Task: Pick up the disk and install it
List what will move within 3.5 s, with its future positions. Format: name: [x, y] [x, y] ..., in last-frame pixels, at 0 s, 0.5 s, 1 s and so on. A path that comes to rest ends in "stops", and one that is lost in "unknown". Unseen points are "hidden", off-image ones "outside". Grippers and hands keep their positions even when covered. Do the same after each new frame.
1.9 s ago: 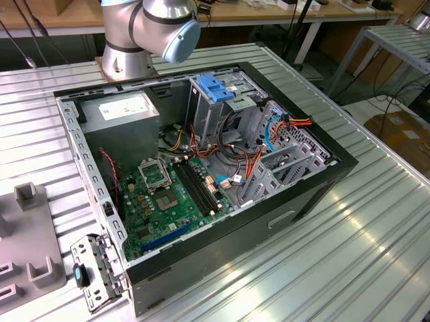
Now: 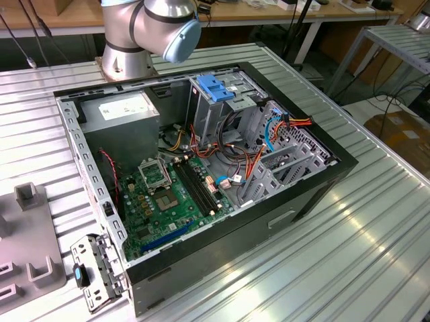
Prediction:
hard disk in blue caddy: hidden hidden hidden [2, 109] [3, 107] [4, 102] [6, 98] [7, 94]

